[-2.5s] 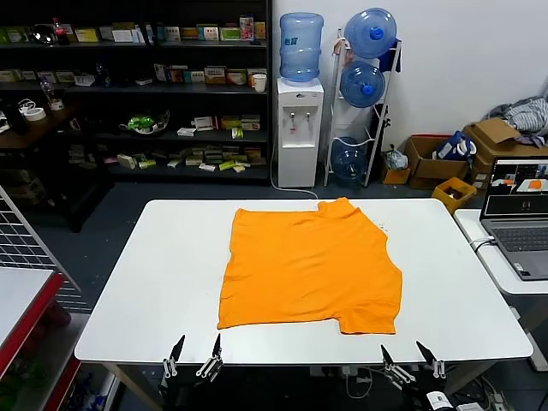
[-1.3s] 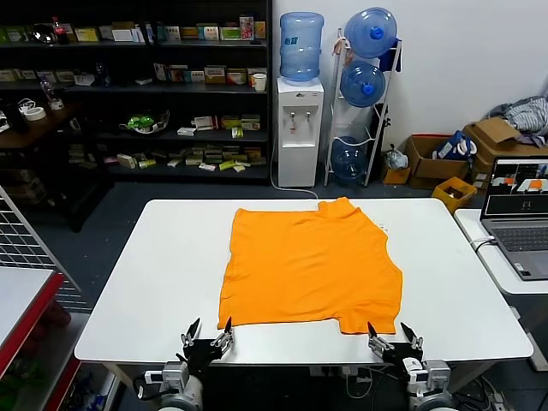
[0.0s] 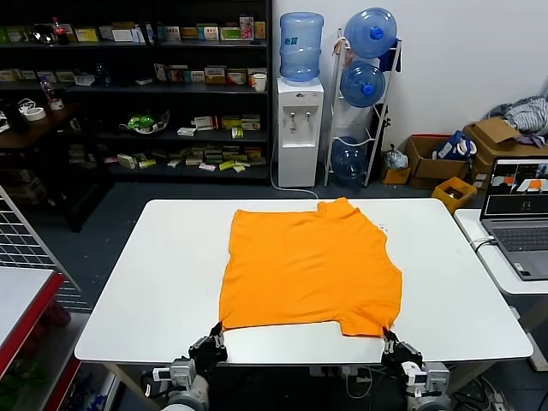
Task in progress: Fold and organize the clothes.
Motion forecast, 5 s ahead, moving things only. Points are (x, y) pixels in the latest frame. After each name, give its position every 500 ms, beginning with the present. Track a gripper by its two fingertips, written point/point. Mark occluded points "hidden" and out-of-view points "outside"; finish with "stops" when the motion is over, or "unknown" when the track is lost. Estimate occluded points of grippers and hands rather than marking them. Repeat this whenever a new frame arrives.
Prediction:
orange t-shirt: (310, 269) (311, 280) (312, 283) (312, 271) (310, 263) (311, 262) (311, 262) (311, 262) (311, 262) (310, 263) (308, 267)
left gripper: (219, 323)/(222, 323) (212, 329)/(215, 329) (212, 321)/(215, 321) (218, 290)/(221, 291) (219, 279)/(221, 280) (219, 276)/(224, 277) (211, 287)/(230, 287) (205, 297)/(234, 296) (206, 298)/(232, 297) (214, 296)/(225, 296) (216, 301)/(218, 301)
right gripper: (383, 327)/(385, 327) (392, 341)/(395, 341) (391, 334)/(397, 333) (385, 295)/(390, 295) (379, 270)/(384, 270) (374, 258)/(382, 258) (374, 273)/(394, 271) (374, 288)/(403, 285) (380, 299)/(403, 298) (391, 302)/(398, 300) (398, 308)/(401, 307)

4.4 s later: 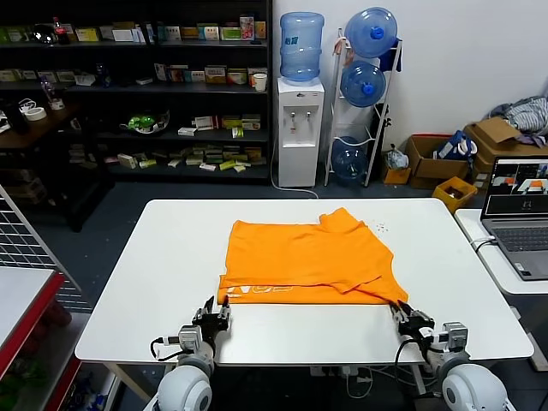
orange t-shirt: (311, 262) (308, 265) (307, 279) (307, 296) stops
left gripper: (213, 295)/(226, 295) (218, 301)/(220, 301) (210, 307)/(213, 307) (210, 321)/(216, 321) (203, 285)/(224, 283) (201, 260)/(229, 258) (206, 249)/(231, 249) (210, 246)/(232, 247) (223, 245)/(230, 247) (222, 245)/(224, 246) (219, 249)/(222, 251)
right gripper: (390, 301)/(398, 300) (396, 303)/(399, 302) (403, 328)/(406, 327) (400, 336)/(408, 336) (384, 279)/(406, 280) (365, 244)/(393, 244) (344, 239)/(364, 238) (336, 241)/(350, 237) (342, 242)/(347, 239) (348, 243)/(352, 241) (360, 249)/(362, 248)

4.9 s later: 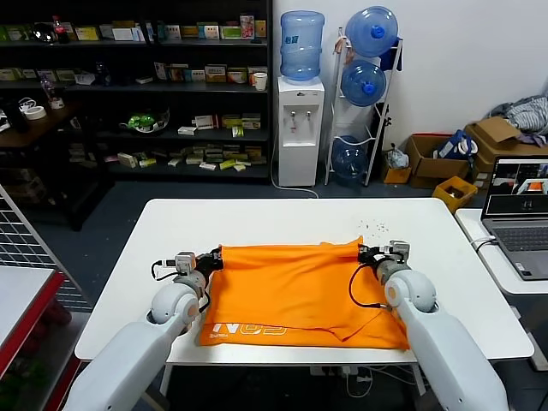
orange t-shirt: (304, 296) (304, 304) (304, 310) (305, 313) (305, 313) (305, 313) (305, 313) (298, 311) (263, 308) (201, 304) (216, 304)
left gripper: (219, 247)/(222, 248) (220, 258)/(222, 259) (216, 272)/(224, 274) (207, 287)/(227, 287) (202, 296)/(229, 295) (206, 301)/(227, 300) (213, 301)/(222, 301) (210, 296)/(213, 297) (176, 285)/(178, 287) (116, 276)/(118, 278) (164, 281)/(167, 283)
right gripper: (358, 246)/(360, 244) (366, 263)/(370, 262) (369, 278)/(378, 278) (365, 289)/(388, 289) (363, 294)/(394, 295) (363, 296)/(394, 296) (362, 296)/(394, 297) (359, 295)/(390, 295) (354, 291)/(384, 291) (350, 289)/(381, 289) (348, 293)/(379, 294)

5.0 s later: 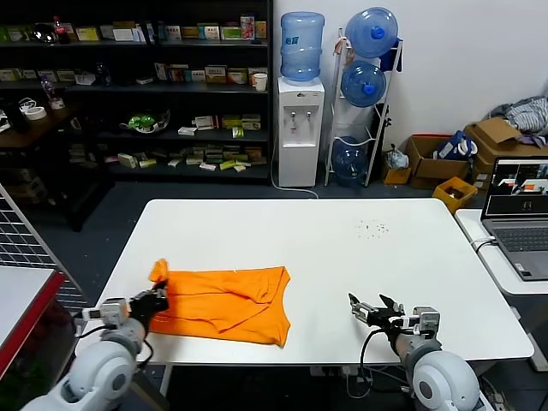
orange t-shirt: (216, 304) (224, 305) (233, 306) (238, 307) (238, 307) (238, 307) (238, 307) (239, 307) (238, 305) (210, 300) (166, 294)
left gripper: (164, 281)/(167, 283) (198, 279)/(206, 279) (232, 276)/(245, 275) (240, 278)/(259, 275) (211, 284)/(234, 282) (182, 291)/(209, 289) (190, 292)/(210, 290) (199, 292)/(206, 293) (201, 286)/(203, 289) (176, 276)/(179, 278) (137, 264)/(140, 267)
right gripper: (348, 293)/(379, 294) (348, 296)/(379, 297) (347, 299)/(378, 300) (346, 301)/(377, 303) (344, 302)/(375, 304) (342, 302)/(373, 305) (343, 303)/(374, 306) (343, 304)/(373, 307) (341, 304)/(371, 306) (337, 301)/(367, 302) (337, 297)/(367, 298)

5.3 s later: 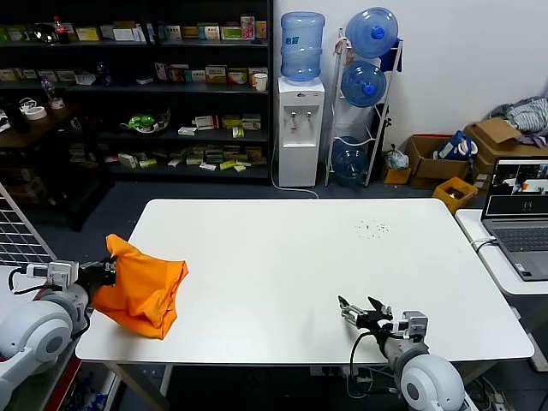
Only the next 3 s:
orange t-shirt: (140, 290) (175, 295) (263, 294) (287, 295) (297, 301) stops
left gripper: (114, 257)/(116, 259) (191, 269)/(194, 271) (296, 268)/(299, 270) (310, 266)/(317, 267) (248, 261)/(274, 255) (185, 285)/(216, 284) (164, 299)/(199, 300)
right gripper: (338, 295)/(368, 296) (345, 301)/(375, 304) (350, 308)/(381, 313) (357, 307)/(390, 310) (377, 295)/(411, 292) (385, 300)/(421, 296) (383, 306)/(422, 303)

